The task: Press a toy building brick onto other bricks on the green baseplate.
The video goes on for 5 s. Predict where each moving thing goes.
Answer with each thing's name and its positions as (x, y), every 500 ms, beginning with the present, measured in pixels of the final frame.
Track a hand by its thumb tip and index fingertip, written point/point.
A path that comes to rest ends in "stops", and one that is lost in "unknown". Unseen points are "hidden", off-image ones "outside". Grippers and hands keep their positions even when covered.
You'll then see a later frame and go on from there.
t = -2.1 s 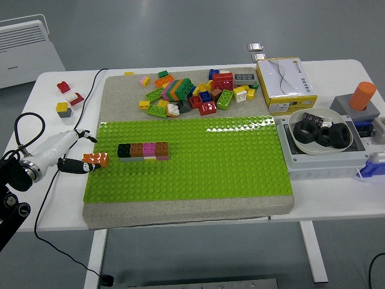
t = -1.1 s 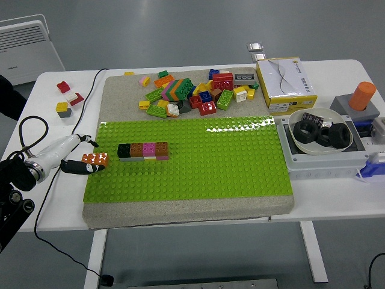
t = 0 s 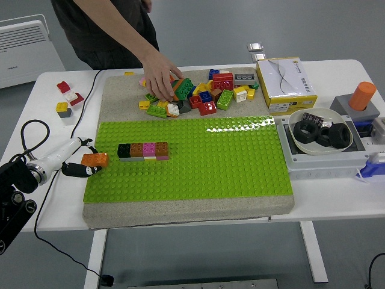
orange toy brick: (95, 160) (96, 160) (95, 157) (105, 143) (128, 135) (141, 140) (147, 143) (151, 143) (147, 137) (143, 136) (146, 139)
dark green toy brick: (185, 89) (167, 29) (188, 22) (200, 27) (203, 26) (199, 27) (192, 30) (149, 50) (103, 93) hidden hidden
pink, green and orange brick stack: (173, 90) (155, 31) hidden (186, 26) (185, 43) (182, 68) (183, 80) stops
white and black robot hand: (102, 167)/(97, 153) (103, 166)/(100, 153) (99, 165)/(101, 151) (107, 152)/(110, 137) (129, 144)/(132, 128) (144, 148)/(146, 133) (150, 151)/(153, 137) (153, 151)/(156, 137) (151, 145)/(152, 130) (148, 144)/(148, 129) (151, 147)/(150, 132)
human hand on the left: (182, 78)/(173, 95) (158, 22)/(165, 40) (188, 8)/(185, 33) (195, 16)/(196, 43) (193, 34)/(194, 56) (188, 58)/(184, 72) (186, 52)/(183, 62) (150, 46)/(151, 59) (105, 87)/(100, 102) (97, 119)/(88, 132) (100, 134)/(90, 147)
human hand on the right: (144, 5)/(148, 11) (179, 16)/(180, 29) (181, 15)/(191, 31) (196, 27)/(202, 39) (200, 27)/(205, 37) (195, 25)/(203, 36) (188, 24)/(196, 36) (205, 34)/(211, 41) (229, 38)/(233, 41) (231, 37)/(234, 39) (228, 35)/(231, 35)

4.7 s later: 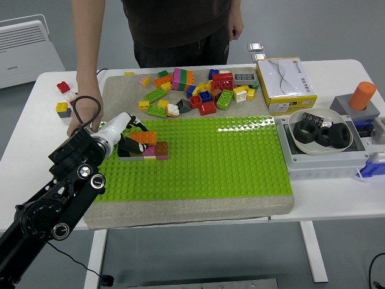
orange toy brick: (143, 138) (148, 139) (149, 137) (148, 141) (149, 138) (150, 141) (151, 141) (151, 141) (149, 141) (150, 141) (153, 142)
white and black robot hand: (148, 146)/(147, 131) (153, 147)/(152, 132) (154, 146)/(153, 131) (153, 148)/(152, 134) (154, 146)/(153, 131) (155, 148)/(155, 134) (156, 149)/(156, 134) (155, 150)/(156, 134) (154, 149)/(154, 134) (155, 149)/(155, 134) (157, 150)/(158, 135)
human hand on the left: (96, 129)/(86, 141) (103, 137)/(93, 150) (107, 141)/(96, 155) (134, 67)/(132, 78) outside outside outside outside outside (92, 5)/(96, 20) outside
human hand on the right: (230, 39)/(233, 38) (226, 33)/(229, 34) (223, 30)/(226, 31) (230, 42)/(233, 42) outside outside outside outside (168, 1)/(177, 1) (114, 10)/(124, 15) (53, 9)/(63, 14)

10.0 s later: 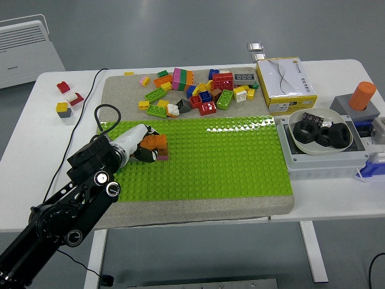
white and black robot hand: (157, 153)/(159, 135) (158, 155)/(160, 136) (162, 153)/(161, 127) (164, 143)/(157, 113) (169, 131)/(155, 103) (177, 133)/(161, 111) (176, 139)/(157, 124) (170, 146)/(151, 133) (168, 151)/(148, 138) (169, 155)/(150, 142) (170, 156)/(150, 143)

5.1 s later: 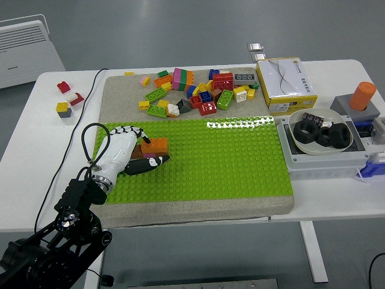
white and black robot hand: (170, 157)/(150, 143) (169, 158)/(150, 143) (168, 160)/(149, 144) (169, 160)/(150, 144) (170, 159)/(151, 143) (172, 155)/(154, 138) (173, 155)/(156, 137) (173, 159)/(157, 140) (174, 161)/(159, 141) stops

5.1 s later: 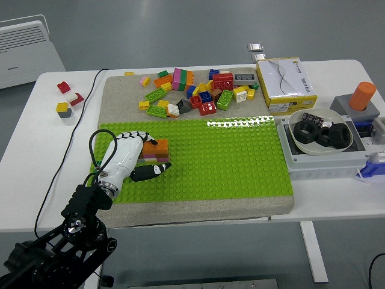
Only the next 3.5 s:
white and black robot hand: (171, 164)/(157, 144) (173, 161)/(157, 143) (164, 153)/(148, 135) (141, 144)/(127, 129) (120, 140)/(110, 128) (92, 134)/(88, 127) (70, 128)/(71, 127) (65, 123)/(66, 123)

